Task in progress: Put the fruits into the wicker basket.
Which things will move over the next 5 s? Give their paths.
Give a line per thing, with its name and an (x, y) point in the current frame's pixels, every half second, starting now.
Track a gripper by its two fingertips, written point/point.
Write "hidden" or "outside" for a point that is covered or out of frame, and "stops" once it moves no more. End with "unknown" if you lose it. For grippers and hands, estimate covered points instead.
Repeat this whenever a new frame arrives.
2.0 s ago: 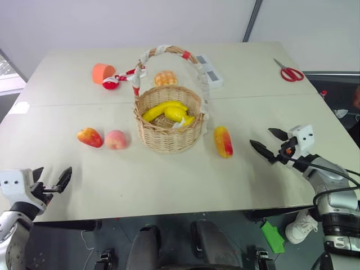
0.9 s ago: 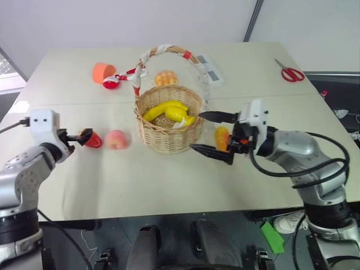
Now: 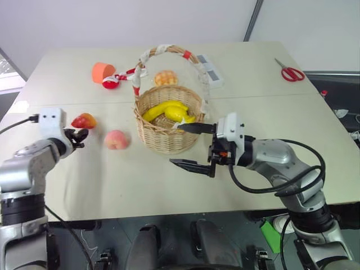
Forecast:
small red-yellow fruit: (84, 121) (76, 127) (76, 127) (76, 125) (83, 120) (113, 101) (144, 115) (166, 121) (163, 121) stops
pink peach: (116, 140) (116, 140) (116, 140) (116, 140) (117, 139) (119, 139) (117, 139) (122, 138) (127, 132) (127, 126) (125, 133)
left gripper: (76, 130)/(88, 130) (60, 141)/(86, 140) (63, 128)/(87, 132) (70, 121)/(90, 130) (78, 115)/(92, 124) (103, 91)/(121, 105) (122, 85)/(142, 103) (102, 119)/(121, 134) (117, 127)/(130, 137) (114, 125)/(123, 132) (110, 121)/(126, 135)
right gripper: (169, 160)/(177, 127) (165, 160)/(173, 125) (163, 159)/(171, 125) (161, 158)/(169, 125) (162, 157)/(171, 125) (163, 156)/(173, 124) (170, 154)/(179, 123) (170, 154)/(179, 124) (167, 155)/(177, 124) stops

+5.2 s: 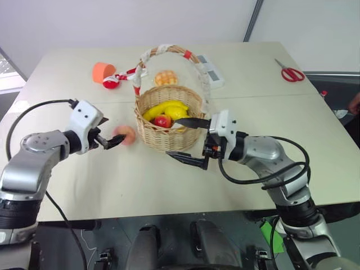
small red-yellow fruit: (162, 121) (162, 121) (163, 121) (165, 121) (165, 121) (164, 120) (163, 120) (163, 120) (162, 120) (159, 120) (186, 111)
pink peach: (124, 136) (125, 135) (116, 121) (127, 102) (163, 114) (162, 129) (162, 129) (162, 129) (162, 130) (160, 130) (187, 121)
long yellow-red mango: hidden hidden hidden hidden (227, 143) (222, 139) (199, 121) (177, 103) (170, 109) (170, 109) (200, 101)
wicker basket: (170, 110) (170, 110) (172, 110) (174, 110) (174, 110) (173, 110) (173, 109) (173, 109) (172, 109) (169, 110) (202, 101)
yellow banana: (164, 109) (164, 109) (165, 109) (168, 109) (167, 109) (166, 109) (166, 109) (165, 109) (164, 109) (162, 110) (191, 102)
yellow pear: (178, 115) (178, 115) (179, 115) (182, 114) (182, 115) (181, 115) (181, 115) (181, 115) (180, 116) (180, 116) (209, 110)
left gripper: (109, 119)/(127, 136) (119, 122)/(134, 136) (112, 111)/(129, 122) (121, 91)/(141, 104) (164, 103)/(179, 123) (167, 121)/(177, 148) (151, 117)/(164, 141) (136, 113)/(151, 134) (135, 112)/(151, 132) (146, 114)/(162, 135) (156, 112)/(172, 132)
right gripper: (165, 152)/(175, 121) (164, 151)/(174, 120) (165, 151)/(175, 120) (176, 147)/(187, 119) (202, 136)/(217, 119) (213, 132)/(232, 126) (193, 122)/(210, 112) (173, 111)/(188, 97) (167, 108)/(187, 94) (182, 107)/(205, 93) (224, 95)/(234, 90)

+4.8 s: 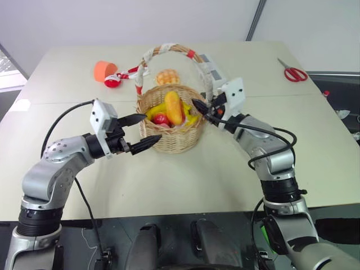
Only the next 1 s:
small red-yellow fruit: (161, 120) (223, 99) (254, 94)
pink peach: (163, 130) (223, 109) hidden
long yellow-red mango: (174, 108) (238, 92) (268, 94)
wicker basket: (173, 109) (245, 90) (274, 93)
yellow banana: (165, 109) (231, 91) (263, 94)
yellow pear: (183, 116) (247, 100) (278, 102)
left gripper: (147, 116)/(162, 136) (170, 107)/(187, 127) (186, 113)/(202, 133)
right gripper: (192, 100)/(206, 94) (271, 87)/(277, 85) (303, 93)/(311, 97)

